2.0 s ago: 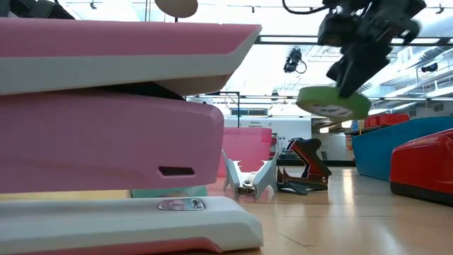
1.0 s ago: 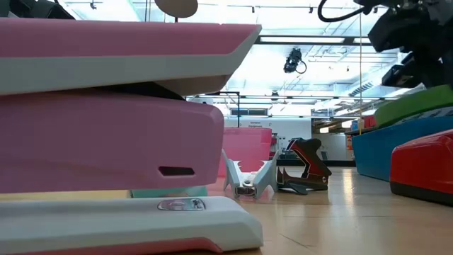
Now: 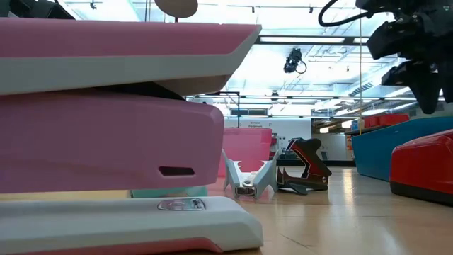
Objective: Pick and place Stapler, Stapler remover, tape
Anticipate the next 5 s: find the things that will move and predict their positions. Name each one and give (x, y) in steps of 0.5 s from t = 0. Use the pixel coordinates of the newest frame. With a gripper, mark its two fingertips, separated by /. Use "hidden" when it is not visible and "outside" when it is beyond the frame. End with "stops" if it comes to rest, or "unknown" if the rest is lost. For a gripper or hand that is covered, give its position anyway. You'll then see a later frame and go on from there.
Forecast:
robot's right gripper: outside/(432, 112) (433, 102)/(411, 111) (388, 92)/(372, 101) (378, 83)/(355, 89) (357, 60)/(329, 58) (332, 48)/(307, 43) (329, 30)/(301, 24) outside outside outside outside

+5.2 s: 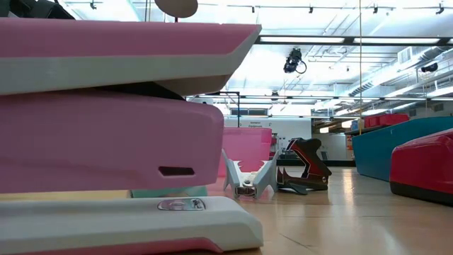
red stapler: (426, 167) (426, 167) (426, 167) (426, 167) (426, 167) (426, 167) (426, 167) (423, 157) (416, 117) (347, 58) (250, 22)
robot's right gripper: outside outside outside/(437, 4) outside/(447, 33) outside/(447, 88) outside outside outside outside (365, 28)/(342, 14) (261, 4)/outside

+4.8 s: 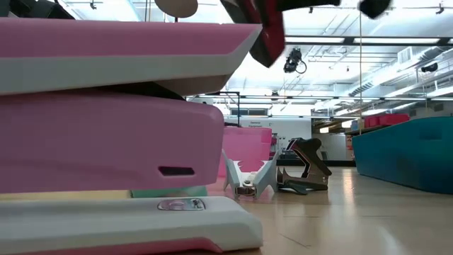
red stapler: (255, 21) (243, 22) (236, 35) (233, 73) (232, 118) (241, 124) (250, 129) (253, 127) hidden hidden hidden
robot's right gripper: (277, 7)/outside (256, 13)/(253, 6) (249, 29)/(247, 26) (244, 68)/(243, 67) (240, 110)/(239, 108) (248, 119)/(243, 114) (263, 128)/(255, 123) (268, 129)/(256, 123) (263, 127)/(250, 118) (258, 124)/(246, 116) (231, 100)/(226, 97)

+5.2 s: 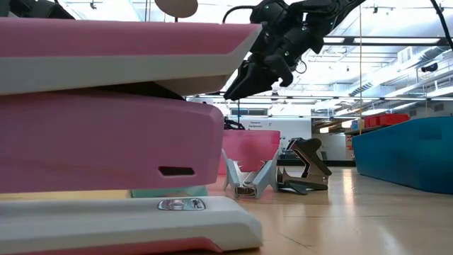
robot's right gripper: (230, 98)/(226, 97) (241, 89)/(233, 89) (270, 79)/(257, 84) (272, 80)/(262, 81) (298, 61)/(283, 68) (323, 36)/(302, 50) (326, 18)/(302, 34) (321, 88)/(301, 91) (323, 130)/(303, 125) (331, 125)/(311, 118) (354, 124)/(324, 121)

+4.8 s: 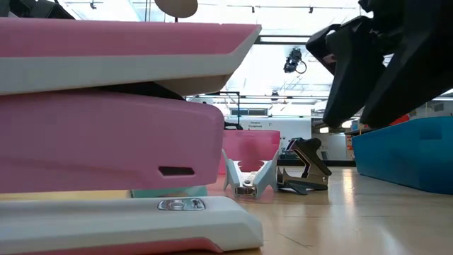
robot's right gripper: (358, 127)/(327, 123) (333, 121)/(311, 116) (341, 123)/(317, 119) (328, 103)/(304, 104) (324, 97)/(300, 99) (324, 97)/(300, 98) (299, 60)/(278, 67) (278, 13)/(258, 30) (269, 20)/(252, 32) (263, 24)/(249, 34) (280, 58)/(265, 63)

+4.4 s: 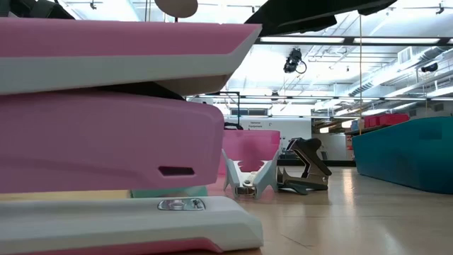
black staple remover: (305, 166) (305, 166) (305, 166) (305, 166) (302, 166) (302, 166) (301, 166) (297, 165) (296, 162) (291, 139) (275, 99)
robot's right gripper: (263, 23)/(250, 34) (268, 35)/(255, 44) (308, 119)/(295, 114) (323, 135)/(309, 127) (326, 167)/(312, 154) (320, 158)/(308, 145) (309, 146)/(301, 134) (303, 142)/(300, 138) (301, 138)/(301, 138) (296, 111)/(296, 111) (282, 63)/(282, 63)

